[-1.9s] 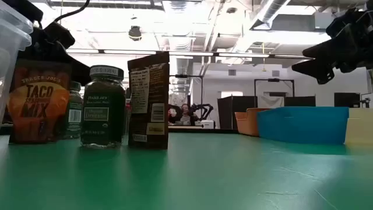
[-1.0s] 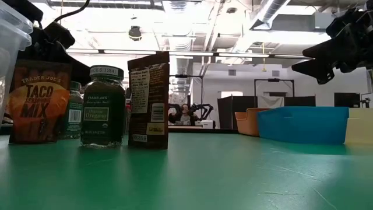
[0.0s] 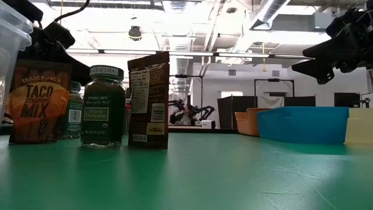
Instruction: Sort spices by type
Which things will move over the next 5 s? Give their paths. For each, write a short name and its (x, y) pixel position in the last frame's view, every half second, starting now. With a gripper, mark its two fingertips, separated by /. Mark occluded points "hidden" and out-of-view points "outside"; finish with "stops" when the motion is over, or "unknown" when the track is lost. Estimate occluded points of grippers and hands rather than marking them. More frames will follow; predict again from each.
robot's left gripper: (100, 85)/(94, 78) (100, 85)/(94, 78) (100, 85)/(94, 78) (101, 84)/(95, 75) (102, 82)/(99, 70) (100, 87)/(98, 74) (107, 60)/(103, 50) (108, 32)/(104, 18) (108, 21)/(104, 7) stops
robot's right gripper: (304, 56)/(293, 71) (304, 56)/(293, 70) (304, 56)/(293, 70) (304, 56)/(293, 71) (303, 55)/(292, 69) (301, 53)/(291, 69) (293, 54)/(288, 69) (280, 48)/(277, 58) (234, 22)/(232, 33) outside/(177, 6) (149, 27)/(160, 42)

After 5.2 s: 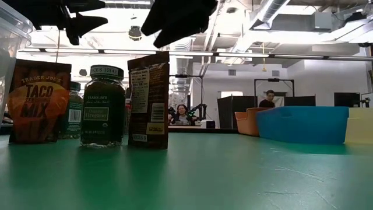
brown spice pouch: (149, 100) (149, 100) (149, 100) (156, 103) (167, 102) (198, 88) (224, 69) (254, 78) (254, 96) (254, 114) (254, 118)
robot's left gripper: (108, 19)/(106, 6) (108, 19)/(106, 6) (108, 20)/(106, 7) (108, 20)/(106, 7) (108, 23)/(107, 10) (108, 25)/(107, 12) (108, 27)/(108, 15) (108, 28)/(108, 17) (108, 28)/(108, 17) (108, 30)/(108, 20) (108, 33)/(108, 23)
robot's right gripper: (145, 33)/(157, 47) (149, 44)/(160, 56) (143, 66)/(153, 74) (151, 76)/(152, 77) (171, 83)/(171, 83) (197, 70)/(197, 70) (223, 50)/(223, 50) (252, 66)/(252, 66) (253, 87)/(253, 87) (252, 104)/(252, 104) (250, 105)/(250, 104)

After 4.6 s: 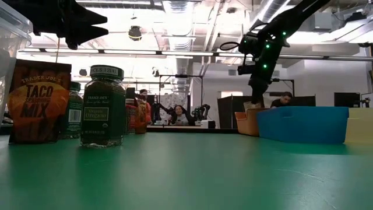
robot's left gripper: (108, 31)/(108, 21) (108, 33)/(108, 23) (108, 33)/(108, 23) (108, 38)/(108, 28) (107, 48)/(109, 39) (95, 56)/(97, 48) stops
robot's right gripper: (252, 104)/(252, 104) (250, 105)/(250, 105) (259, 108)/(260, 104) (247, 84)/(249, 80) (196, 73)/(197, 71) (151, 68)/(152, 69) (103, 31)/(104, 40) (73, 41)/(78, 50) (113, 60)/(113, 71) (103, 51)/(106, 65) (90, 51)/(101, 69)

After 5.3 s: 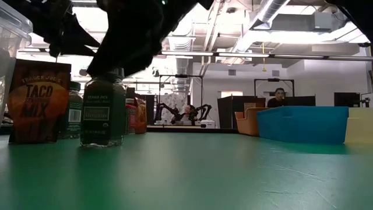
glass oregano jar: (104, 107) (96, 105) (96, 105) (127, 89) (158, 73) (194, 62) (242, 59) (280, 60) (297, 68) (302, 85) (298, 91)
robot's left gripper: (96, 53)/(100, 46) (97, 51)/(101, 43) (98, 49)/(102, 41) (98, 48)/(102, 41) (109, 44)/(111, 35) (112, 47)/(114, 39) (121, 49)/(124, 40) (133, 47)/(136, 40) stops
robot's right gripper: (89, 66)/(102, 81) (84, 95)/(99, 103) (87, 96)/(96, 100) (119, 89)/(124, 94) (151, 82)/(154, 84) (187, 63)/(190, 65) (235, 50)/(240, 52) (272, 59)/(279, 59) (289, 72)/(297, 70) (294, 88)/(303, 86) (291, 90)/(301, 89)

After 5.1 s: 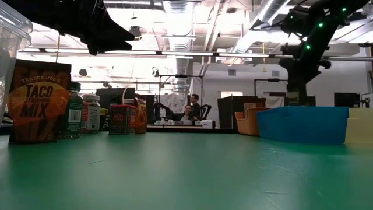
glass oregano jar: (297, 91) (282, 74) (280, 79) (285, 116) stops
robot's left gripper: (132, 46)/(135, 38) (132, 47)/(135, 39) (132, 47)/(135, 39) (132, 47)/(135, 39) (132, 47)/(135, 40) (128, 53)/(132, 48) (119, 57)/(123, 53) (90, 62)/(85, 52) (84, 76)/(75, 66) (75, 91)/(61, 86) (76, 93)/(67, 90)
robot's right gripper: (287, 90)/(296, 89) (272, 76)/(279, 77) (273, 77)/(274, 81) (276, 99)/(278, 102) (274, 93)/(276, 97) (238, 60)/(241, 67) (188, 64)/(191, 68) (177, 82)/(181, 84) (174, 79)/(178, 81) (173, 77)/(177, 79) (179, 82)/(182, 84)

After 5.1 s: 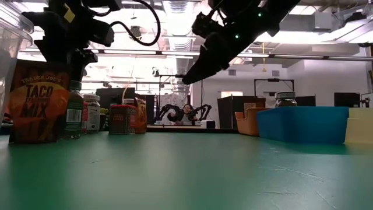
green-lidded spice jar with barcode: (70, 110) (104, 111) (112, 108) (131, 102) (127, 110) stops
robot's left gripper: (78, 93)/(69, 90) (106, 91)/(99, 89) (124, 84)/(118, 81) (128, 82)/(121, 74) (140, 89)/(132, 80) (150, 62)/(141, 56) (140, 29)/(136, 21) (136, 4)/outside (137, 7)/outside (136, 15)/(136, 3) (129, 19)/(130, 8)
robot's right gripper: (183, 81)/(185, 83) (200, 69)/(202, 73) (199, 68)/(201, 72) (191, 57)/(193, 64) (189, 47)/(190, 56) (186, 43)/(187, 53) (148, 50)/(152, 57) (116, 52)/(121, 58) (118, 59)/(126, 68) (119, 81)/(127, 87) (110, 91)/(119, 96)

